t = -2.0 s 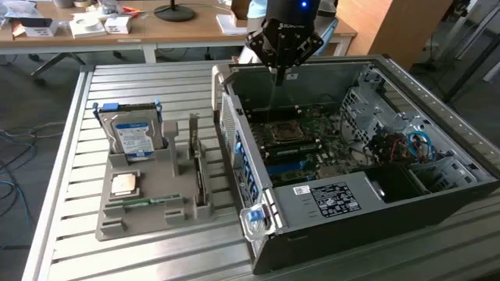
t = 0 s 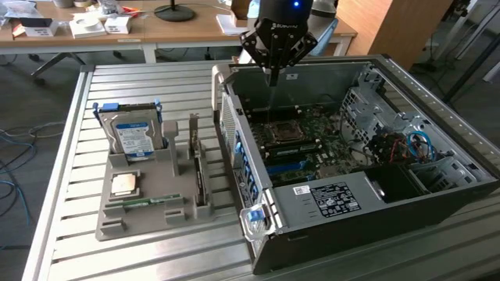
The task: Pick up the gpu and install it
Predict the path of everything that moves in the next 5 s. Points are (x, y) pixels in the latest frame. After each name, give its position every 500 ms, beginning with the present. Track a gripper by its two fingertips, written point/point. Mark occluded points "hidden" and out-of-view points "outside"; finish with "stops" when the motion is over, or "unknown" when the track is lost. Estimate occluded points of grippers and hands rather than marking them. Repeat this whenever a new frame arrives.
gripper: (267, 96)/(267, 96) (260, 97)/(259, 97) (253, 97)/(253, 97) (247, 98)/(247, 98) (240, 98)/(240, 98) (232, 99)/(232, 99) (225, 100)/(224, 100) (216, 101)/(216, 101) (209, 101)/(208, 101) (201, 102)/(201, 102) (194, 103)/(194, 103)

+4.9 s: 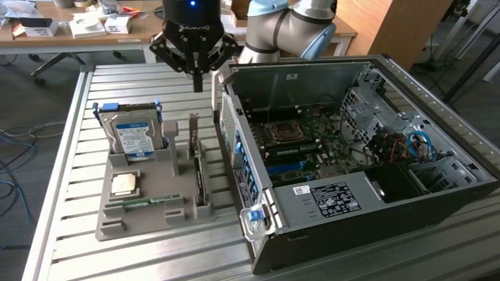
gripper: (195, 103)/(195, 103) (192, 103)/(192, 103) (192, 103)/(192, 103) (192, 103)/(192, 103) (191, 106)/(191, 106) (192, 110)/(191, 110) (192, 114)/(192, 114) (192, 117)/(192, 117) (192, 121)/(192, 121) (192, 124)/(192, 124) (192, 125)/(191, 125)

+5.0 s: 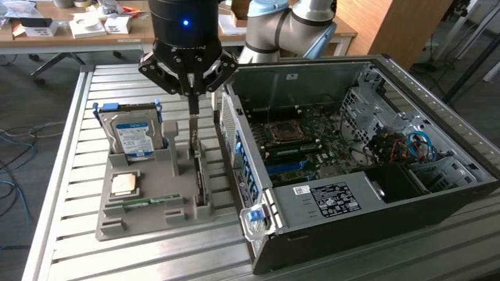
gripper: (192, 125)/(191, 125) (192, 125)/(191, 125) (192, 125)/(191, 125) (195, 125)/(188, 125) (200, 124)/(183, 125) (202, 124)/(181, 126) (202, 128)/(182, 129) (202, 132)/(182, 133) (202, 135)/(182, 136) (202, 138)/(183, 140) (202, 142)/(183, 143)

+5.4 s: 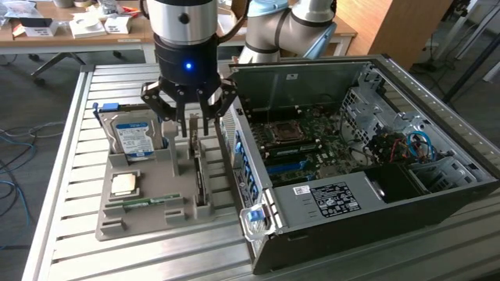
gripper: (202, 145)/(183, 146) (202, 148)/(183, 150) (201, 152)/(183, 153) (201, 155)/(183, 157) (201, 158)/(183, 160) (201, 161)/(183, 163) (201, 164)/(183, 166) (201, 167)/(184, 168) stops

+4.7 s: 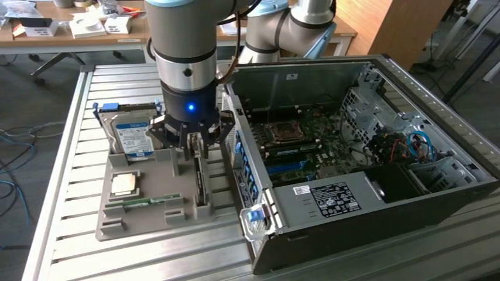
gripper: (202, 167)/(185, 169) (202, 169)/(185, 170) (202, 171)/(185, 173) (202, 173)/(185, 175) (202, 174)/(185, 175) (202, 174)/(186, 176) (203, 176)/(186, 177) (204, 175)/(187, 177) (204, 176)/(187, 177) stops

